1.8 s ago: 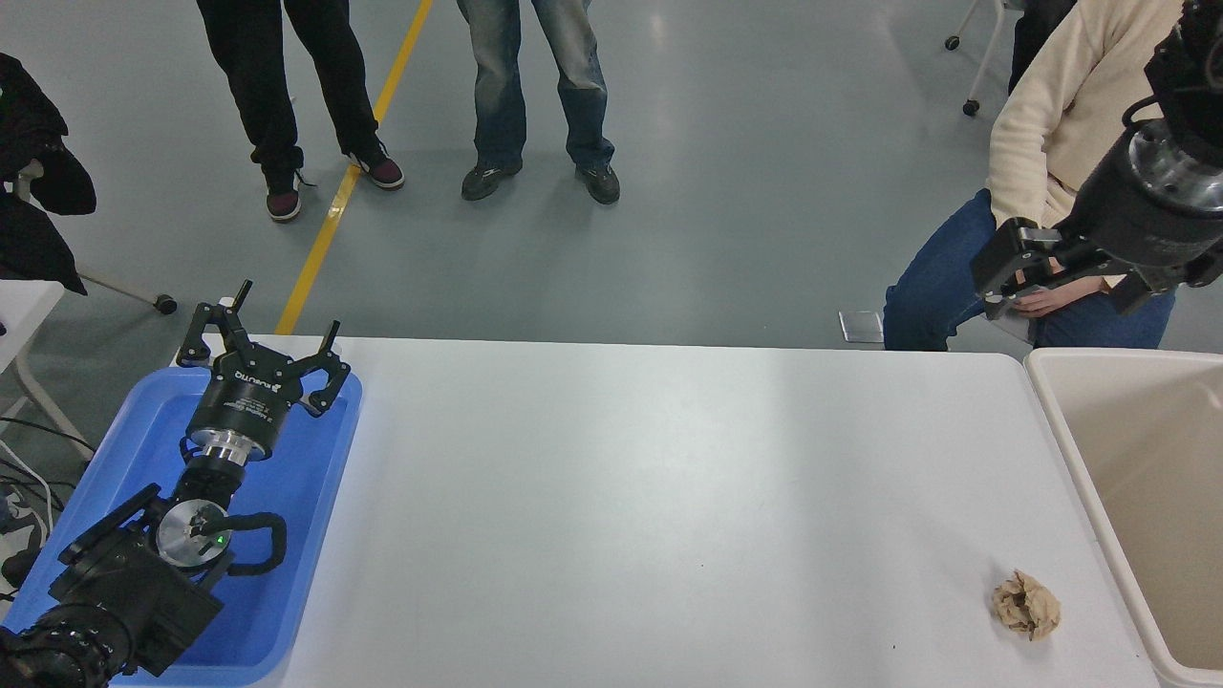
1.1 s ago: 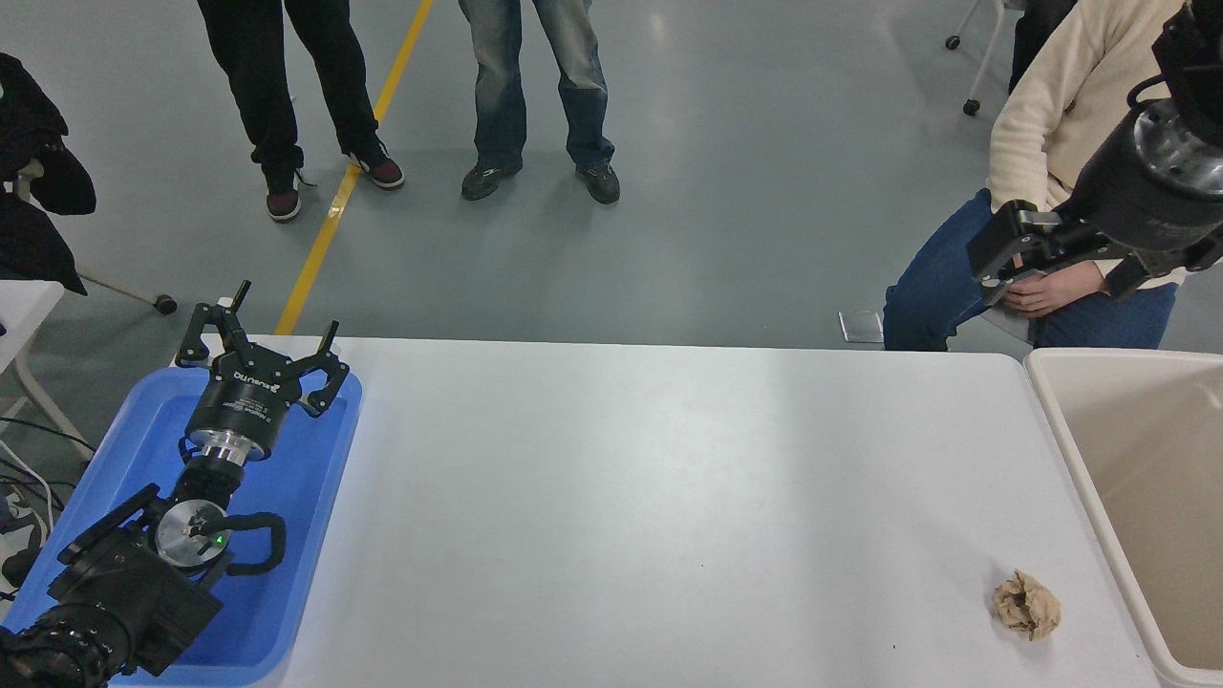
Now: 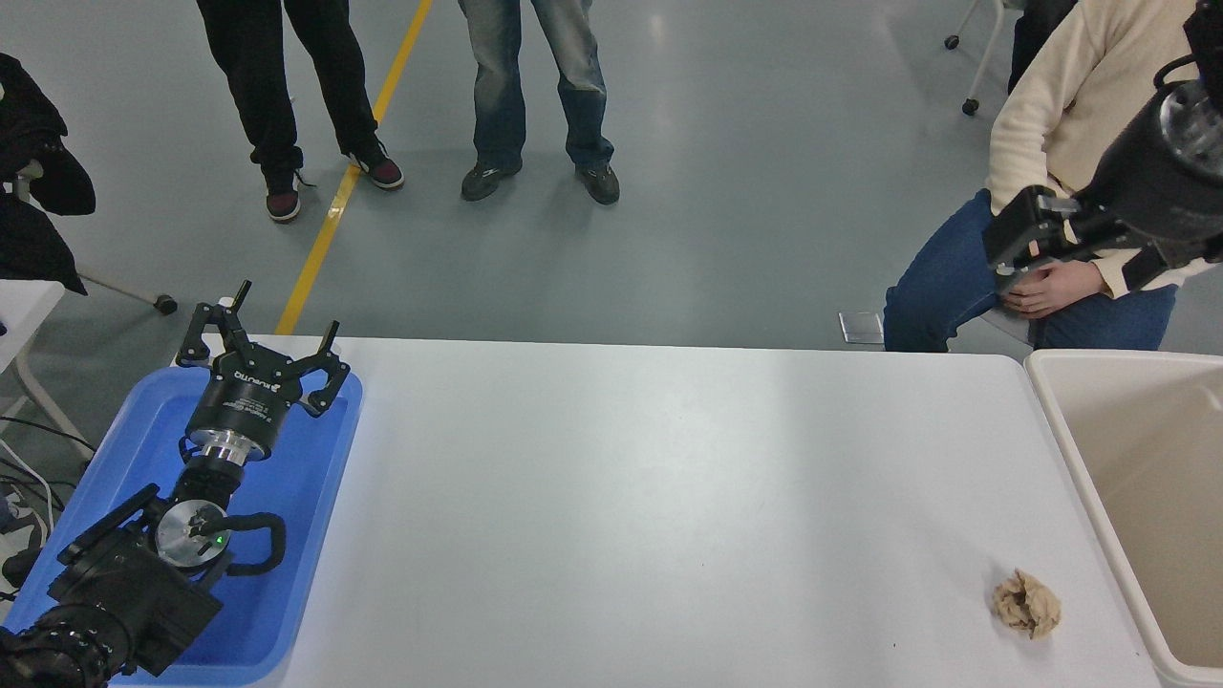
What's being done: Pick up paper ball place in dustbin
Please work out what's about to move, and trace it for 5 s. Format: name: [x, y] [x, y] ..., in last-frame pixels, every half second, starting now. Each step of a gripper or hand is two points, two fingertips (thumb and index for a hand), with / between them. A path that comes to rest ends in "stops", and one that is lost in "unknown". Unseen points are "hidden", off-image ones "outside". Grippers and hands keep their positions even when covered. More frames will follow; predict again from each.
crumpled brown paper ball: [1026, 606] [1026, 606] [1026, 606] [1026, 606] [1026, 606] [1026, 606] [1026, 606] [1036, 604] [1057, 585] [1014, 459] [985, 350]
robot's right gripper: [1007, 287]/[1129, 286] [1001, 416]/[1110, 422] [992, 528]/[1087, 528] [1000, 588]/[1091, 590] [1005, 604]/[1095, 613] [999, 608]/[1087, 620] [1012, 615]/[1036, 619] [1042, 622]/[1042, 622] [1052, 603]/[1052, 603] [994, 502]/[994, 502] [977, 365]/[977, 365]

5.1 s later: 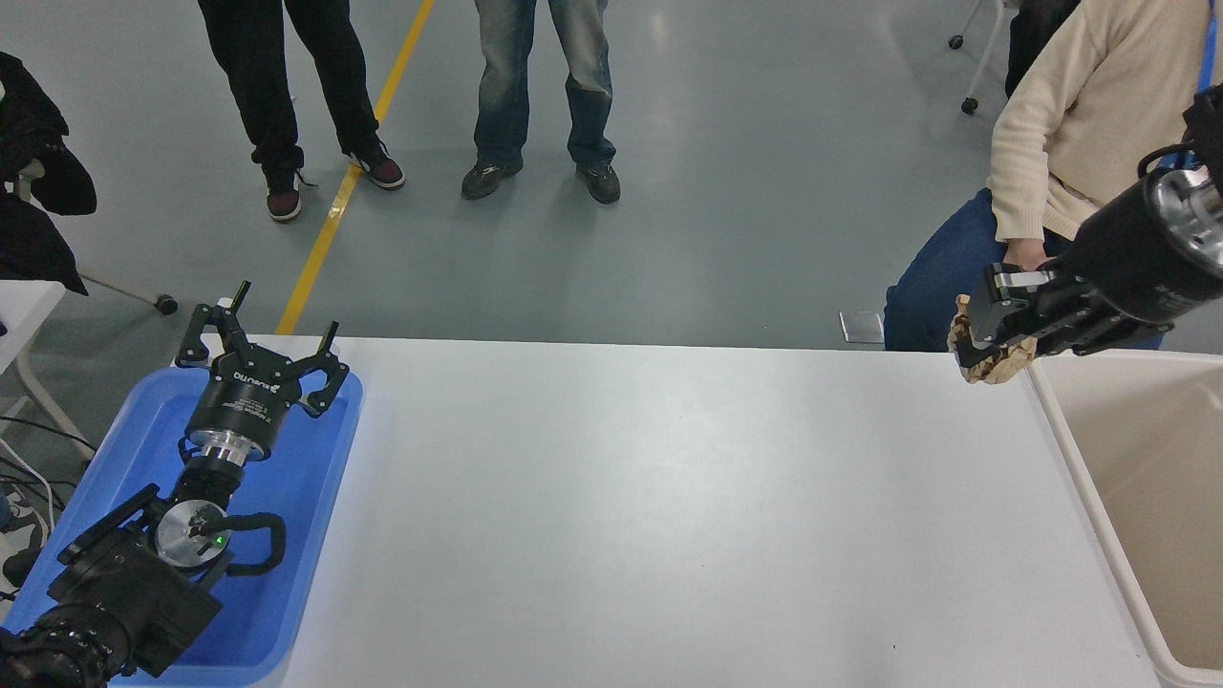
crumpled brown paper ball: [990, 342] [1186, 331] hidden hidden hidden hidden [1196, 539] hidden hidden hidden hidden
left hand: [1055, 264]/[1040, 289] [1214, 200]/[1221, 222] [1221, 128]/[1221, 143] [1221, 131]/[1221, 146] [1221, 115]/[1221, 129] [1221, 124]/[1221, 137] [1219, 163]/[1221, 176] [1215, 267]/[1221, 279] [1152, 615]/[1166, 634] outside outside
right hand: [1026, 266]/[1001, 287] [1090, 60]/[1058, 52] [1119, 52]/[1103, 44] [1102, 62]/[1081, 56] [1098, 57]/[1079, 50] [1097, 62]/[1078, 53] [1098, 86]/[1077, 78] [1043, 241]/[1022, 247] [1005, 300]/[984, 321] [1008, 308]/[987, 331] [1011, 313]/[991, 334]
robot's right gripper: [986, 358]/[986, 358] [1194, 351]/[1194, 351] outside outside outside outside outside [1221, 441]/outside [1107, 412]/[1143, 483] [1037, 324]/[1009, 394] [1017, 283]/[961, 339]

